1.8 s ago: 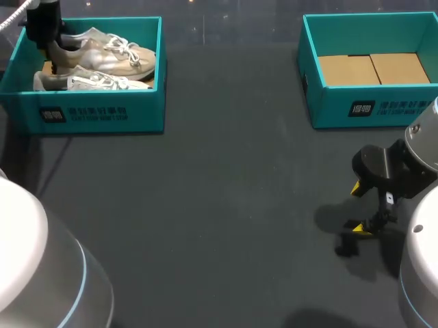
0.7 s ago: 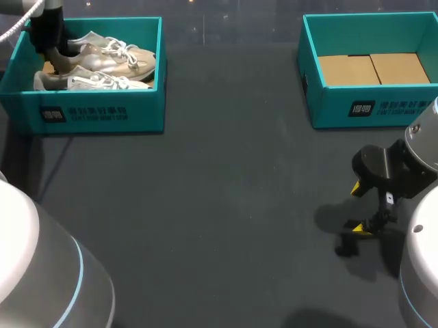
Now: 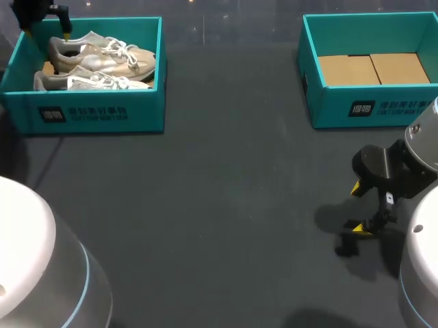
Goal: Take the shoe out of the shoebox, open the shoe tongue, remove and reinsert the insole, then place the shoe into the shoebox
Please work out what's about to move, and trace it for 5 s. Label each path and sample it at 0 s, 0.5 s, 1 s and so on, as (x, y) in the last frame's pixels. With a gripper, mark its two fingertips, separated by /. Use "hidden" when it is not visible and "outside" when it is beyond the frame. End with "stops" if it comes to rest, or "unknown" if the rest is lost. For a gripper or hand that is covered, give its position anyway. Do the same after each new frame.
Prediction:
white and navy sneaker: (92, 92) (92, 92) (92, 92) (92, 92) (92, 92) (92, 92) (92, 92) (92, 92) (93, 86) (88, 75) (82, 58)
robot's left gripper: (64, 39)/(34, 37) (50, 34)/(16, 33) (43, 48)/(8, 46) (46, 62)/(12, 60) (50, 76)/(19, 75) (51, 85)/(27, 85) (51, 94)/(31, 93) (52, 97)/(34, 97) (42, 98)/(37, 98) (38, 90)/(33, 90) (30, 69)/(25, 69)

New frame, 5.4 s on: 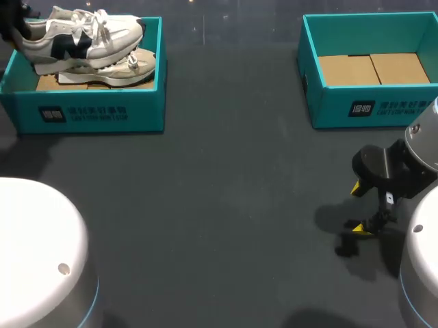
white and navy sneaker: (80, 41) (86, 31) (110, 71) (125, 102) (141, 127) (160, 145) (179, 159) (206, 175) (224, 186) (240, 201) (247, 206)
robot's left gripper: (24, 48)/(18, 48) (25, 35)/(19, 34) (42, 63)/(35, 62) (59, 103)/(53, 101) (62, 115)/(56, 114) (98, 148)/(92, 146) (108, 150)/(101, 148) (139, 165)/(134, 162) (156, 171)/(150, 169) (176, 193)/(171, 191) (188, 197)/(183, 196)

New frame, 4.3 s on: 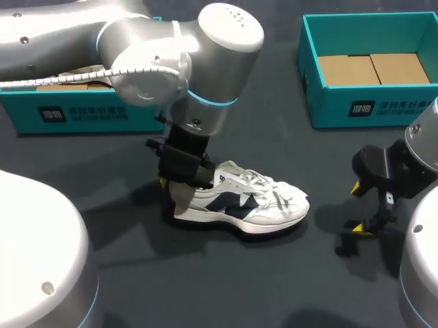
white and navy sneaker: (237, 200) (244, 204) (251, 209) stops
robot's left gripper: (170, 186)/(164, 184) (184, 198)/(179, 196) (189, 198)/(183, 196) (189, 200)/(183, 198) (195, 202)/(183, 199) (209, 201)/(173, 192) (189, 189)/(147, 185) (171, 182)/(129, 186) (160, 171)/(121, 185) (157, 174)/(123, 194) (146, 175)/(122, 203)

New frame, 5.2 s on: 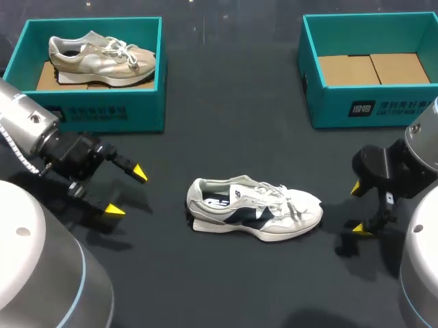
robot's left gripper: (143, 184)/(124, 213) (142, 192)/(132, 225) (141, 193)/(136, 225) (142, 190)/(136, 221) (158, 188)/(153, 218) (175, 188)/(171, 218) (187, 189)/(183, 219) (195, 190)/(191, 220) (204, 193)/(200, 223) (213, 193)/(209, 223) (221, 195)/(216, 223)

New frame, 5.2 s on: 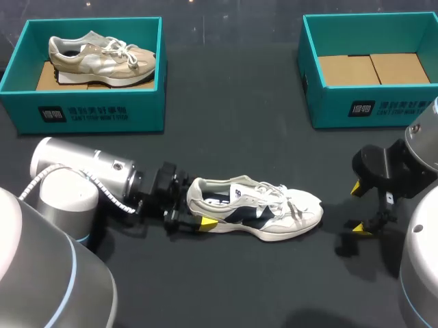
robot's right gripper: (356, 233)/(354, 200) (356, 233)/(354, 200) (356, 233)/(354, 200) (355, 233)/(355, 200) (306, 219)/(326, 194) (281, 213)/(315, 196) (249, 203)/(291, 203) (226, 196)/(268, 195) (218, 198)/(259, 195) (226, 197)/(265, 191) (225, 201)/(263, 194)

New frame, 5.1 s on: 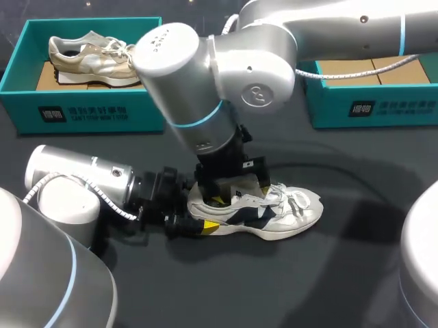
robot's right gripper: (224, 201)/(262, 194) (231, 206)/(266, 195) (245, 203)/(264, 196) (247, 200)/(257, 196) (266, 191)/(267, 191) (277, 191)/(279, 191) (295, 187)/(296, 187) (300, 194)/(307, 193) (302, 198)/(329, 195) (301, 183)/(324, 177) (272, 162)/(290, 150)

